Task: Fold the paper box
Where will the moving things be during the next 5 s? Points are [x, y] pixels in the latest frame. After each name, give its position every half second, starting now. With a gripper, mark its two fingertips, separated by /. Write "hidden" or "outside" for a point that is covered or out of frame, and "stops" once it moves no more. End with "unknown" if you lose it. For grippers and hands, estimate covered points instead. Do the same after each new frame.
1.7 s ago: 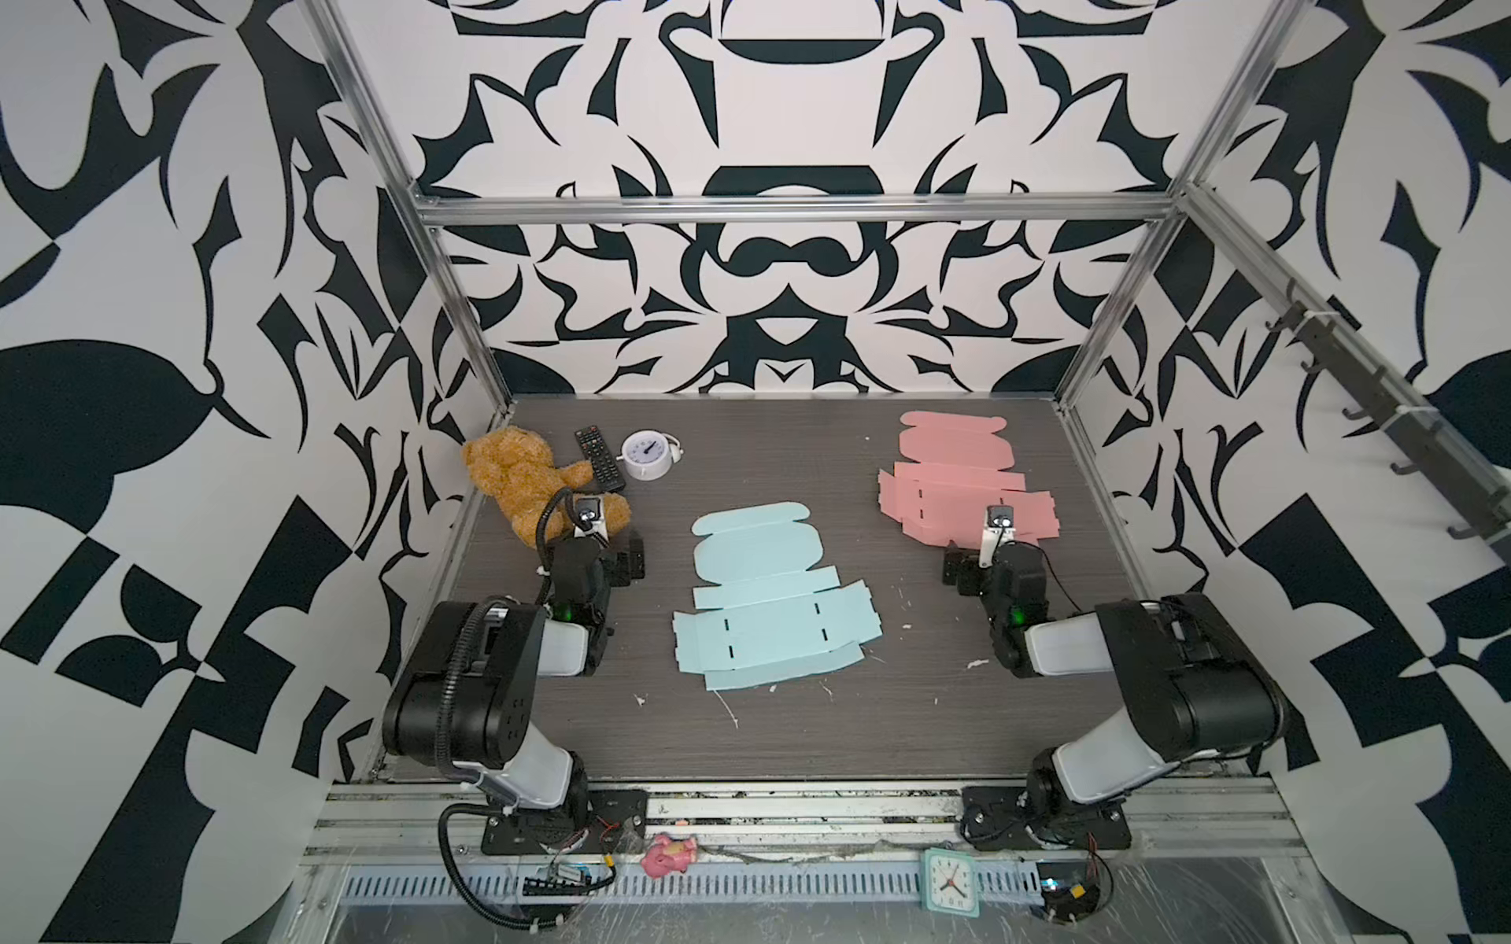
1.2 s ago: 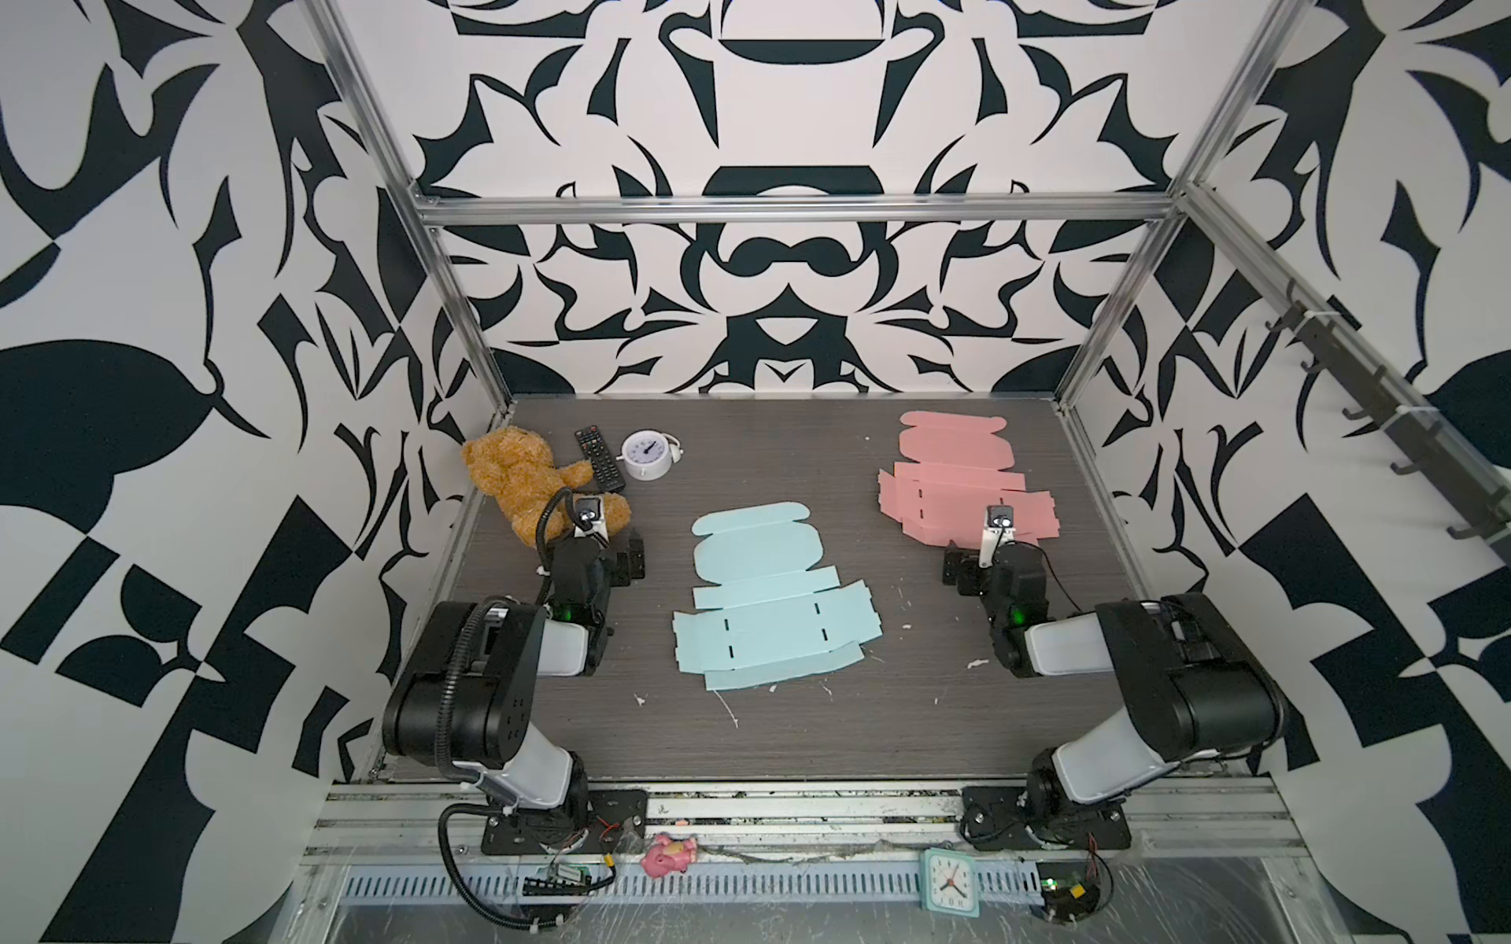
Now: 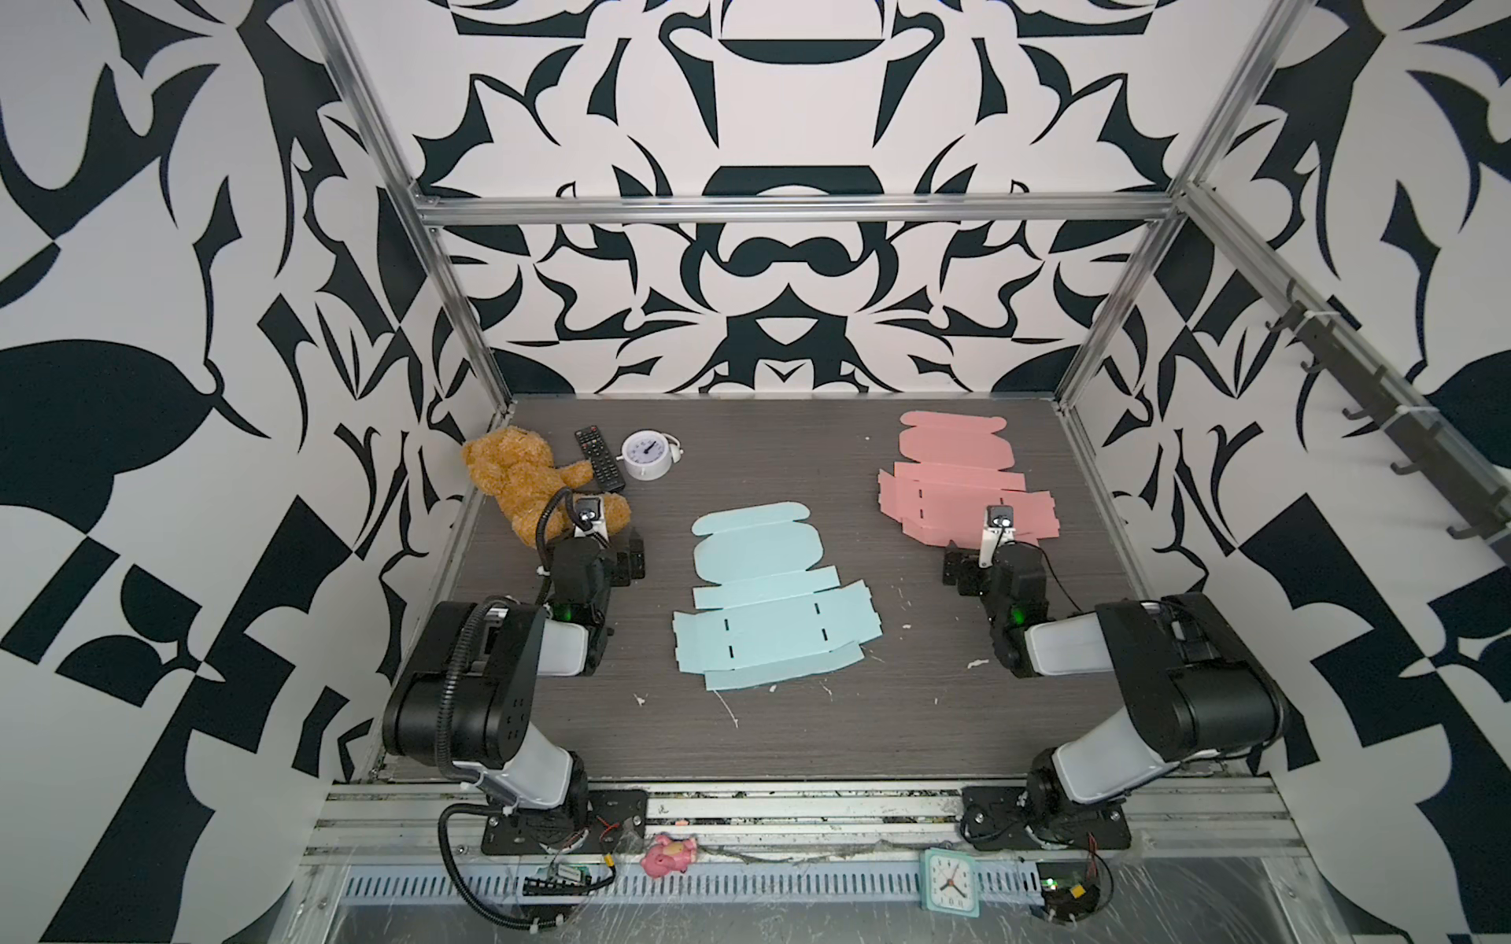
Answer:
robot's left gripper: [571, 532]/[630, 530] [572, 532]/[630, 530] [571, 532]/[629, 530] [567, 515]/[629, 514] [642, 530]/[687, 523] [703, 581]/[747, 574] [743, 611]/[790, 613] [747, 614]/[794, 617] [745, 615]/[793, 619] [745, 611]/[793, 615] [723, 618]/[775, 621]
robot's right gripper: [953, 544]/[1012, 544] [953, 544]/[1012, 544] [948, 544]/[1007, 543] [961, 526]/[1023, 527] [912, 555]/[967, 563] [856, 642]/[908, 642] [840, 651]/[888, 656] [847, 637]/[886, 643] [846, 627]/[869, 629] [847, 620]/[855, 620] [842, 611]/[843, 611]

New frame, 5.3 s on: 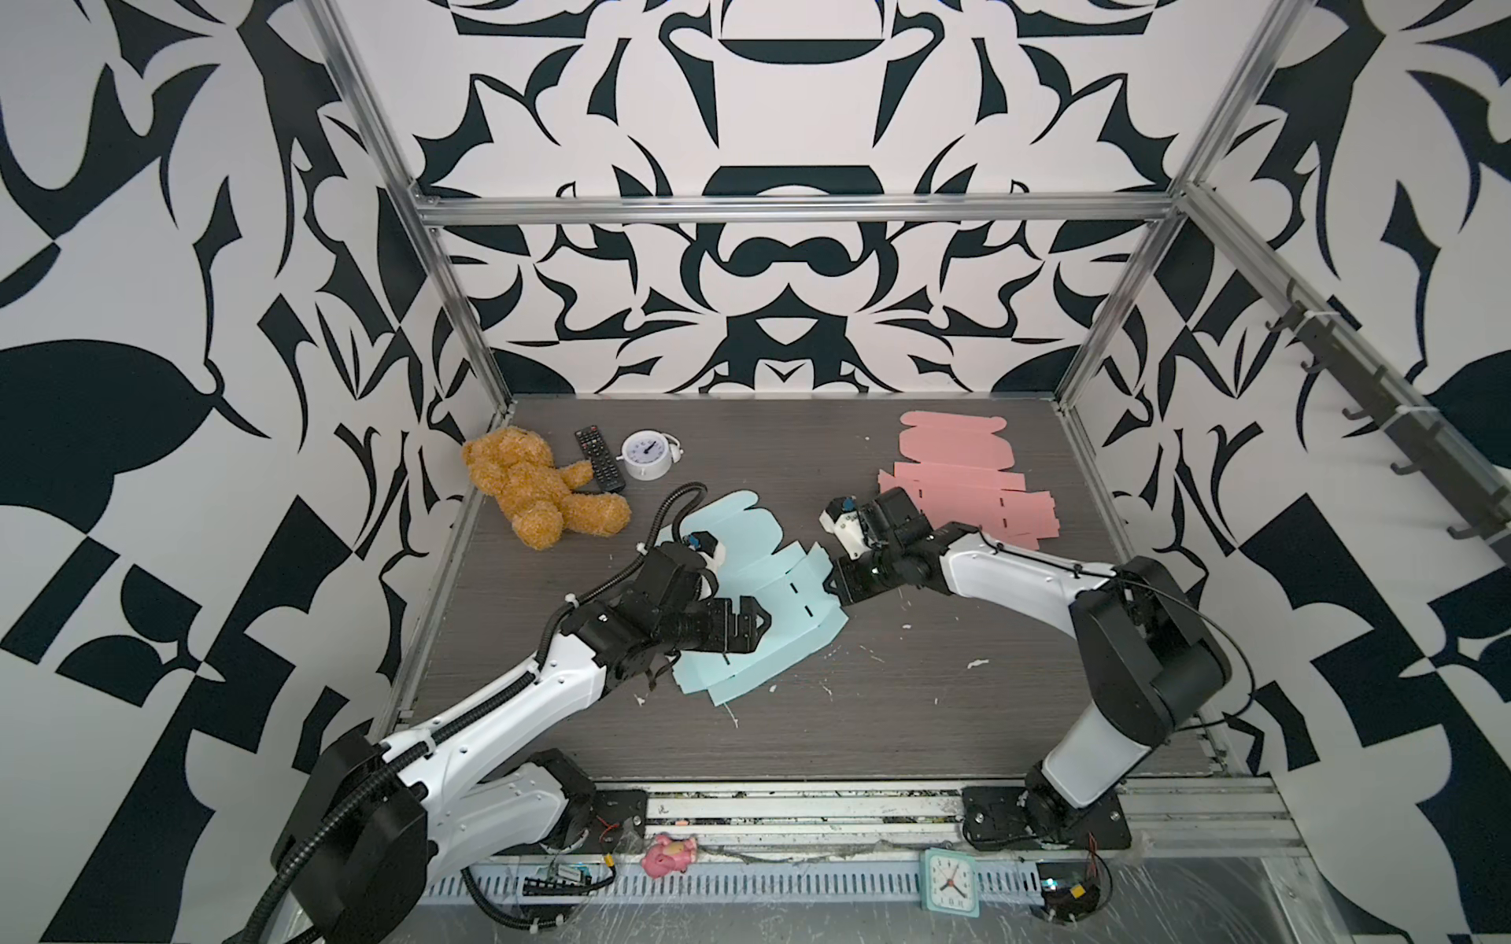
robot's left gripper: [714, 619]/[768, 620] [658, 622]/[715, 614] [656, 640]/[711, 629] [668, 653]/[721, 641] [693, 669]/[745, 663] [727, 682]/[780, 682] [763, 691]/[816, 696] [765, 689]/[819, 696] [762, 678]/[816, 687] [750, 642]/[801, 643] [763, 630]/[810, 630]
robot's right gripper: [824, 587]/[825, 586] [813, 587]/[818, 584] [812, 563]/[845, 549] [829, 600]/[865, 585] [843, 619]/[880, 606] [851, 628]/[888, 617] [842, 631]/[879, 624] [844, 622]/[882, 615] [853, 610]/[891, 604] [836, 613]/[861, 611] [829, 613]/[846, 614]

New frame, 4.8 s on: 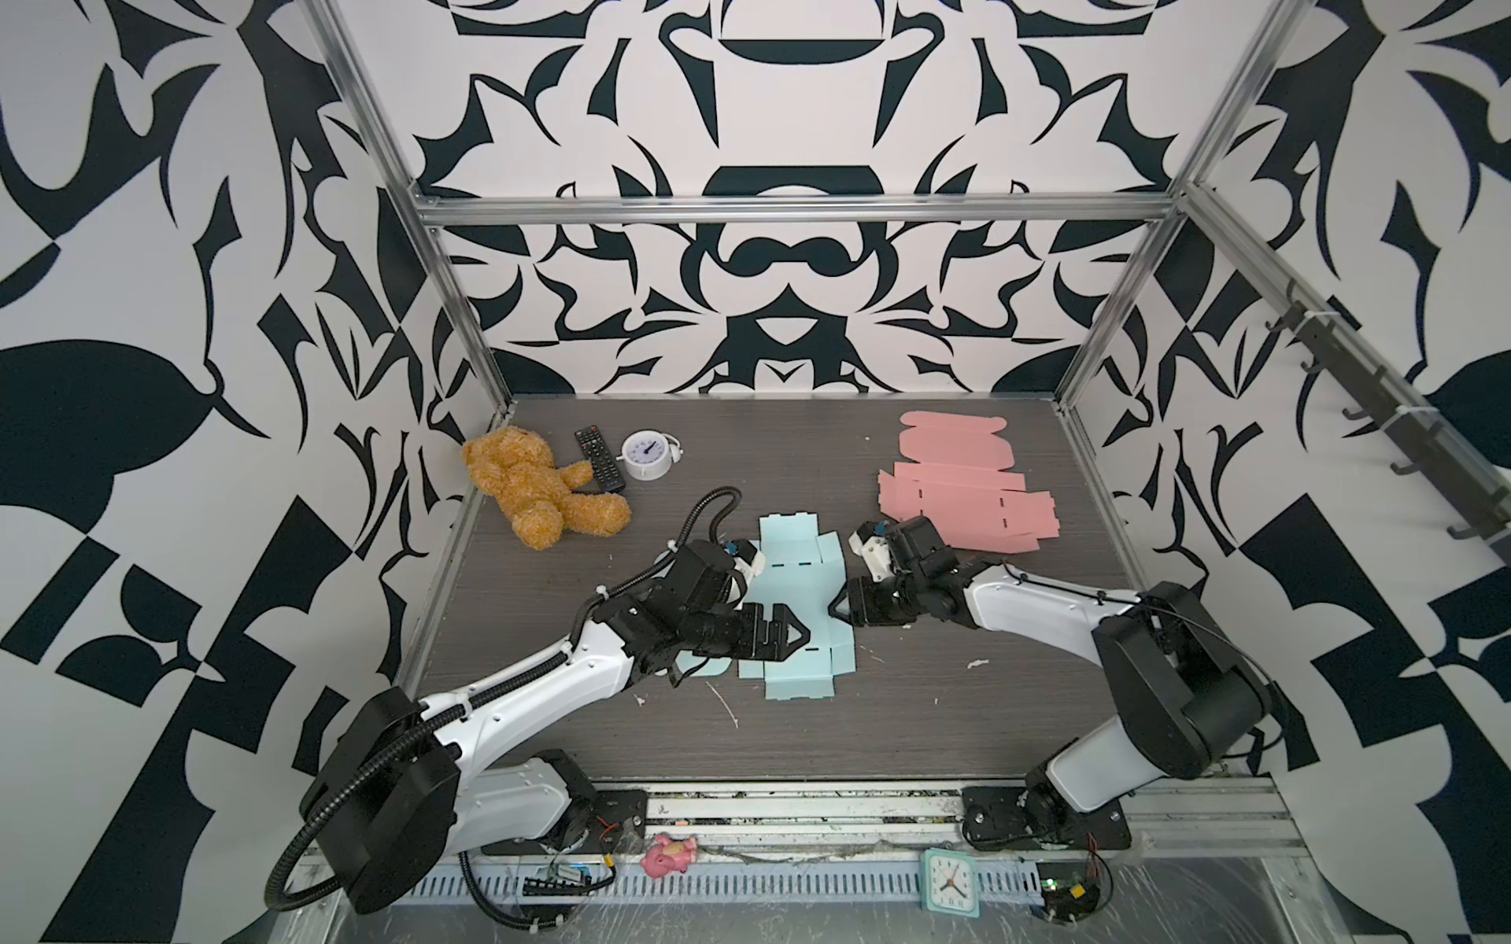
light blue paper box blank: [763, 607] [758, 607] [755, 623] [772, 642] [770, 642] [771, 645] stops
robot's left gripper: [759, 635]/[807, 636] [760, 636]/[805, 636] [753, 630]/[799, 629] [741, 628]/[786, 627] [753, 622]/[778, 621] [783, 571]/[784, 571] [801, 529]/[802, 528] [815, 534]/[816, 534] [816, 541]/[816, 541] [813, 552]/[814, 552] [822, 568]/[823, 568]

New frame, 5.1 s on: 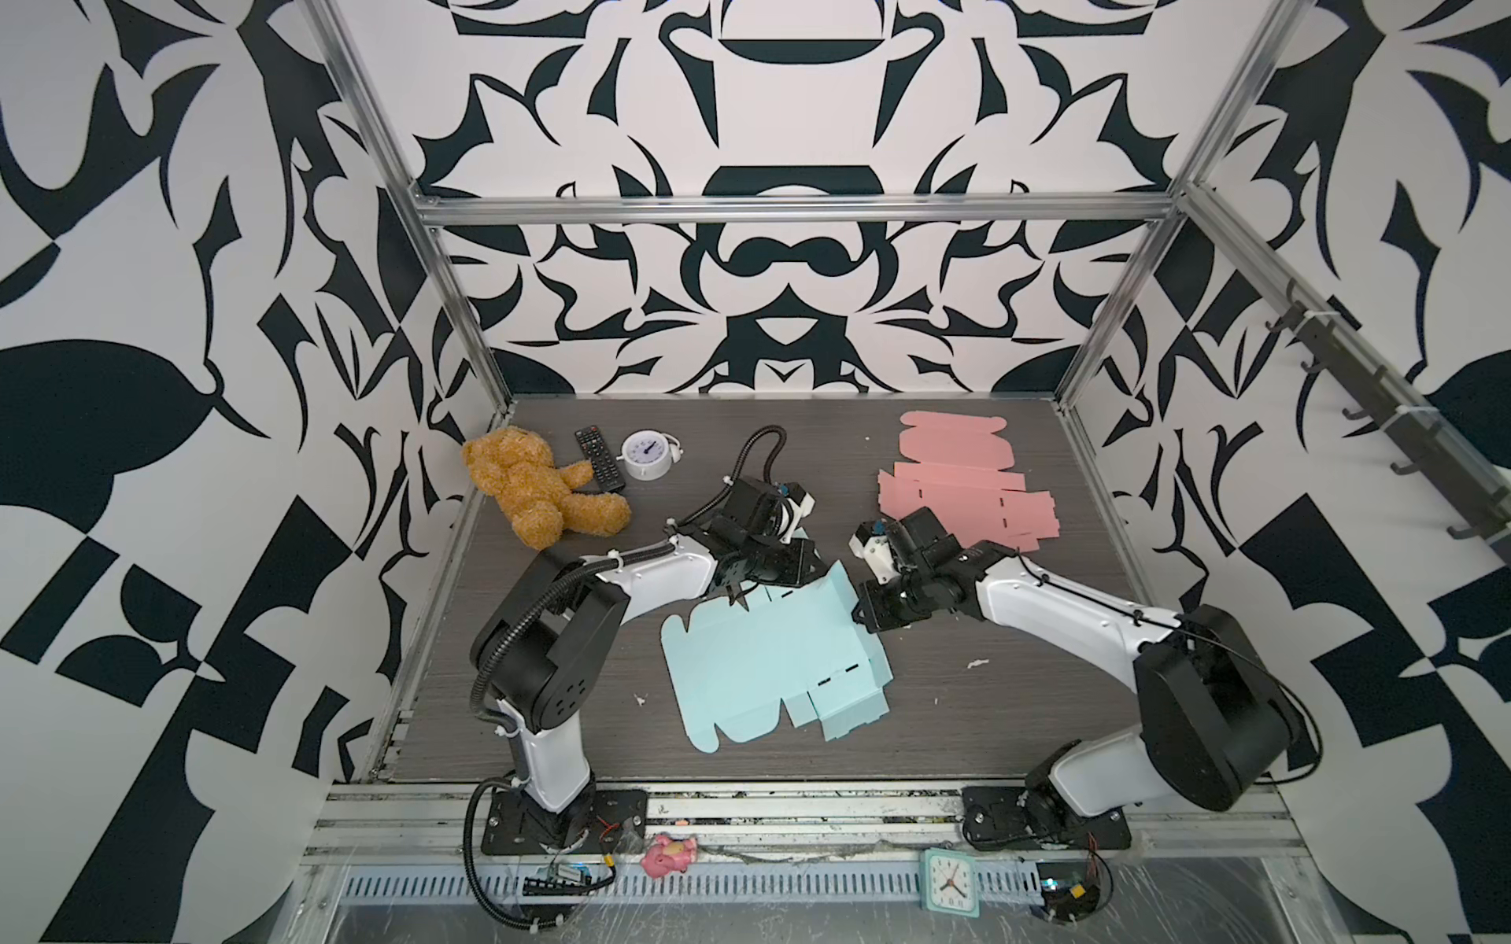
robot's left gripper: [826, 571]/[826, 571] [796, 575]/[796, 575] [742, 584]/[751, 581] [737, 591]/[763, 583] [745, 586]/[763, 581] [750, 590]/[764, 586] [758, 600]/[773, 597] [759, 599]/[773, 596] [751, 573]/[763, 571] [726, 553]/[737, 550] [708, 550]/[718, 544]
robot's right gripper: [853, 618]/[854, 617] [854, 619]/[855, 619] [854, 613]/[855, 612] [854, 613]/[856, 613] [854, 614]/[855, 613] [855, 613]/[856, 612] [850, 605]/[851, 604] [851, 607]/[852, 606] [850, 595]/[850, 594] [844, 587]/[844, 586] [829, 578]/[830, 576]

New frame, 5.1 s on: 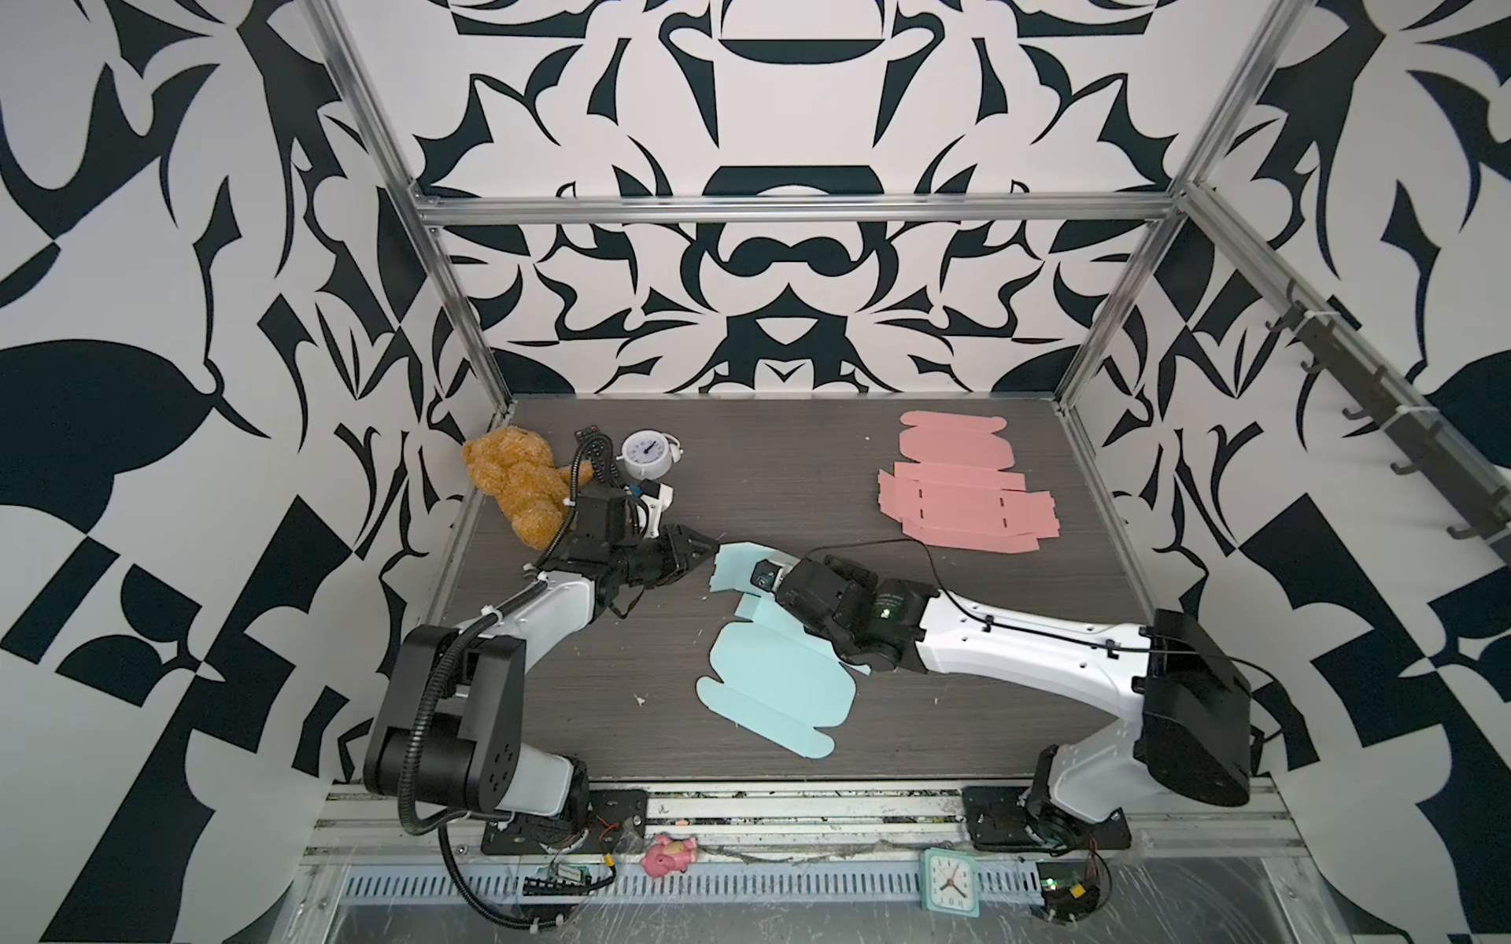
robot's left gripper: [709, 552]/[719, 546] [717, 553]/[728, 545] [729, 558]/[740, 551] [715, 551]/[730, 541] [698, 551]/[707, 543] [712, 570]/[722, 563] [723, 575]/[733, 569] [721, 600]/[733, 593] [727, 621]/[742, 617] [732, 614]/[751, 615] [739, 605]/[757, 610]

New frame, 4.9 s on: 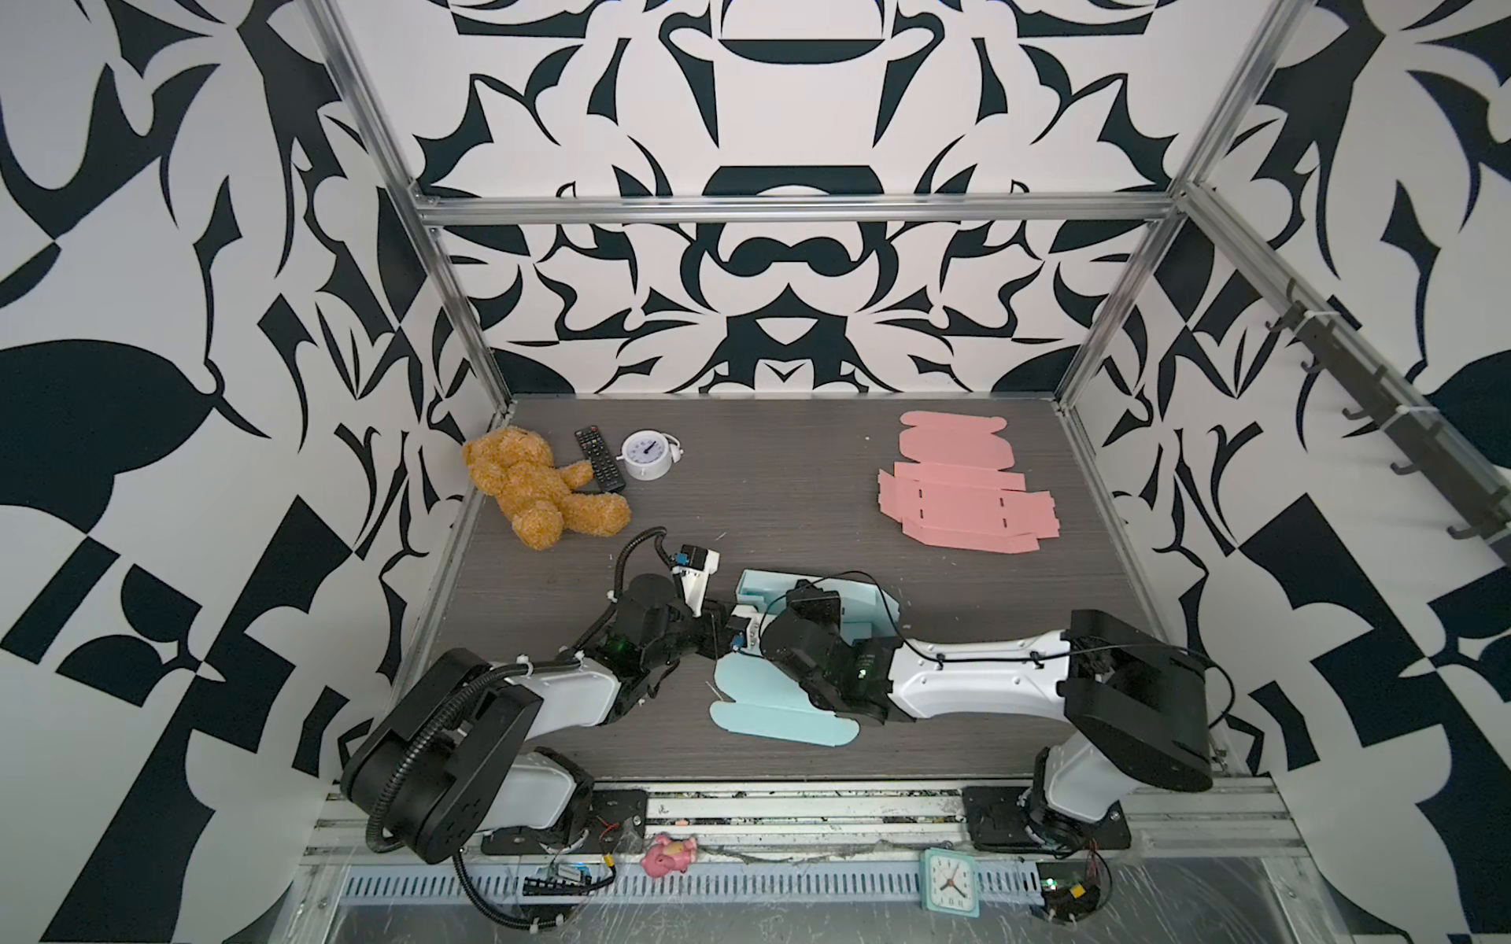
robot's right gripper: [800, 586]/[800, 584] [801, 589]/[801, 587] [807, 594]/[807, 592] [796, 613]/[798, 592] [788, 610]/[816, 565] [779, 572]/[813, 551] [774, 586]/[801, 579] [767, 592]/[788, 588] [771, 606]/[789, 605] stops

